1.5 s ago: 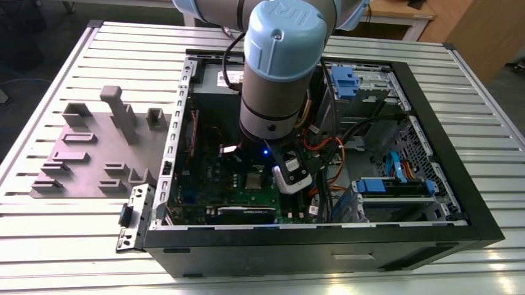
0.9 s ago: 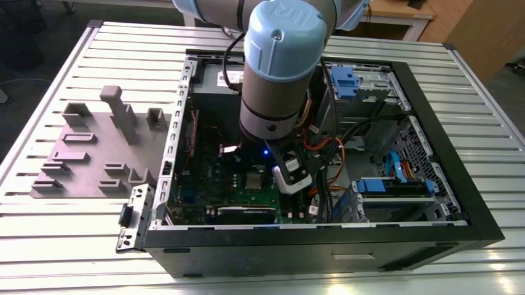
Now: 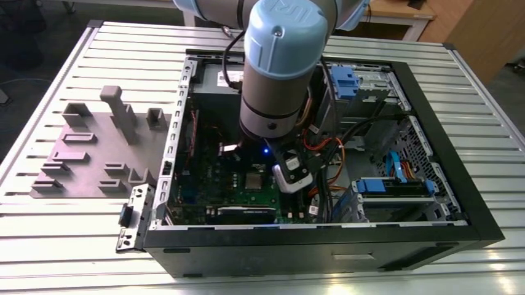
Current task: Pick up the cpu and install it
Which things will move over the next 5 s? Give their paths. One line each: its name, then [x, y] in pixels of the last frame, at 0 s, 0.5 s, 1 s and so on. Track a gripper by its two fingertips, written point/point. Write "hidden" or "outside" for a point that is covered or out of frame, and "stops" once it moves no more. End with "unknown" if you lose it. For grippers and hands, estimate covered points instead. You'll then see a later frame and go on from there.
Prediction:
gripper: [269, 181]/[248, 181] [269, 179]/[249, 179] [265, 179]/[253, 179] [259, 179]/[258, 179] [259, 179]/[258, 179] [259, 179]/[258, 179] [259, 179]/[258, 179] [259, 178]/[259, 178] [259, 176]/[259, 176] stops

